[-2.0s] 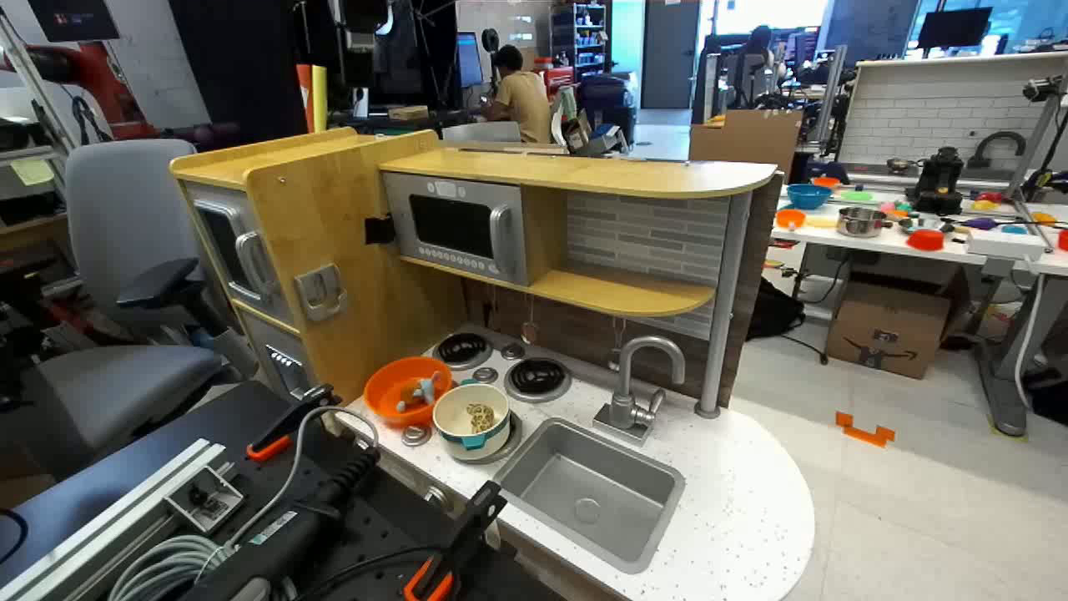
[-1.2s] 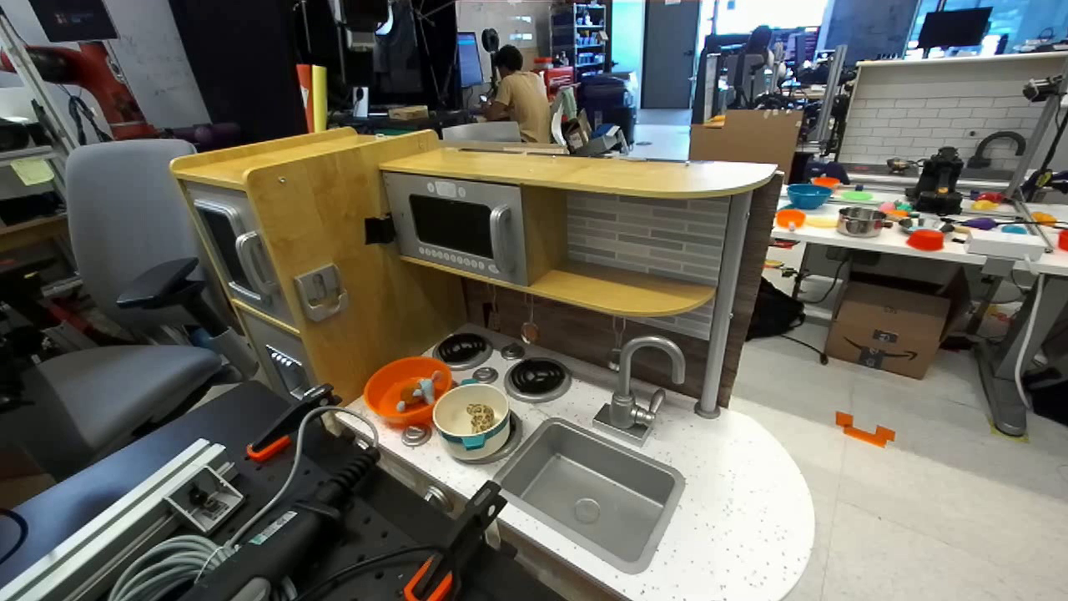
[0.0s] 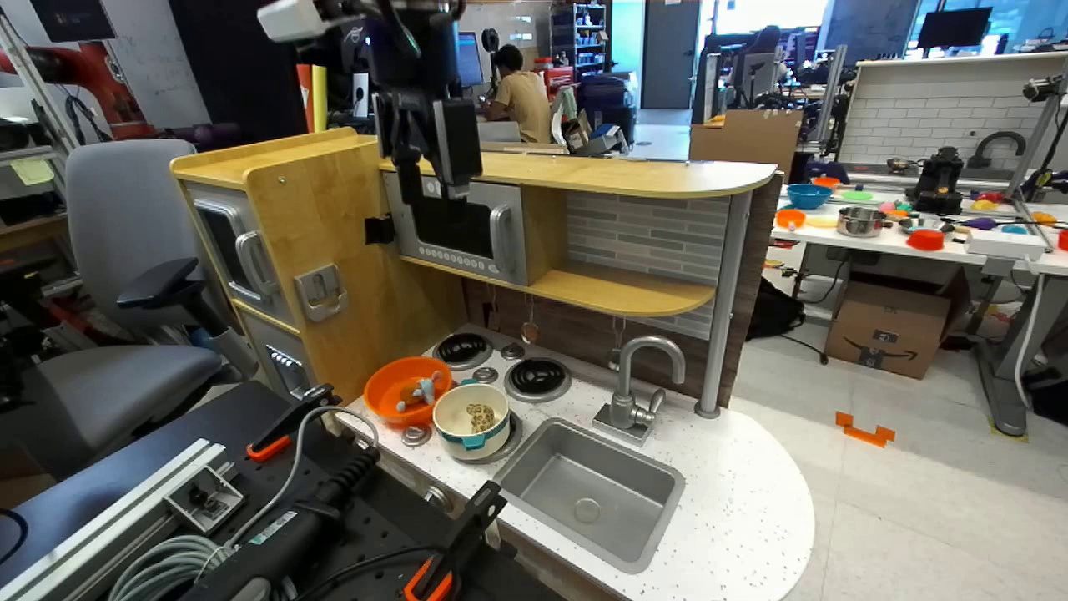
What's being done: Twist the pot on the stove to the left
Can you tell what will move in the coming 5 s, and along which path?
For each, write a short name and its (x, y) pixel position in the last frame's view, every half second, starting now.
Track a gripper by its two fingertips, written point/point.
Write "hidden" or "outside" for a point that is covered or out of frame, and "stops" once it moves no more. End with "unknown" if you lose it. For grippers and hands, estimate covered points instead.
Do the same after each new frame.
gripper: (458, 221)/(417, 203) (462, 283)/(421, 268) (489, 315)/(448, 302) (493, 347)/(450, 337) (507, 367)/(463, 365) (527, 397)/(482, 398) (528, 413)/(483, 415) (529, 424)/(485, 428) (520, 439)/(499, 441) (511, 425)/(506, 426) (505, 408)/(501, 409)

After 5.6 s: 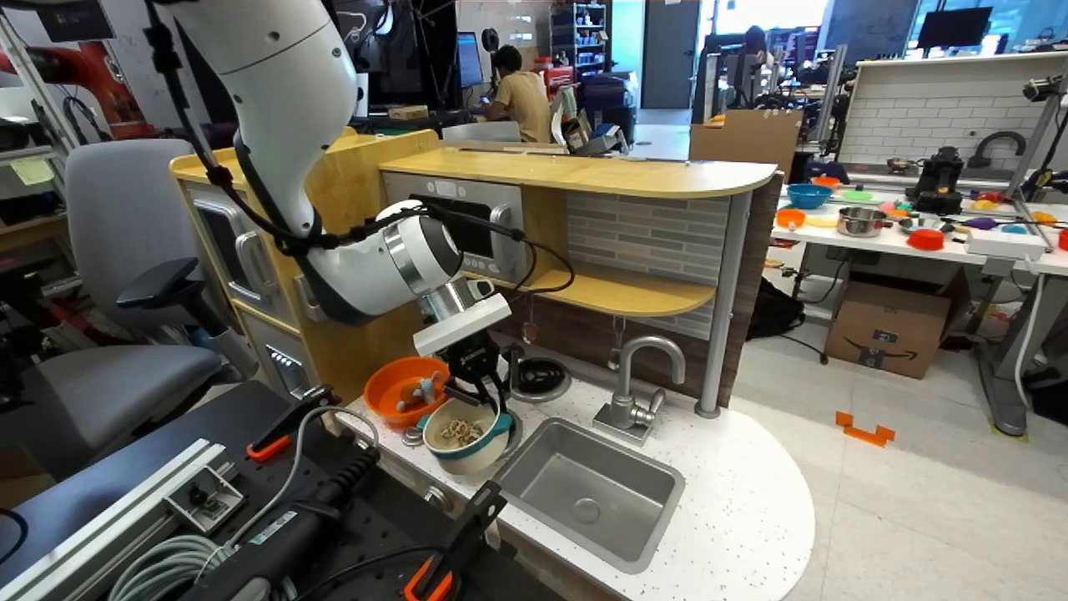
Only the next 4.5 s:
gripper: (507, 414)/(503, 417) (505, 399)/(502, 402) (490, 396)/(488, 398) (499, 392)/(496, 395) (499, 397)/(497, 400) (507, 394)/(493, 411) (515, 369)/(483, 401) (528, 372)/(487, 401) (532, 394)/(481, 423) (526, 367)/(461, 386)

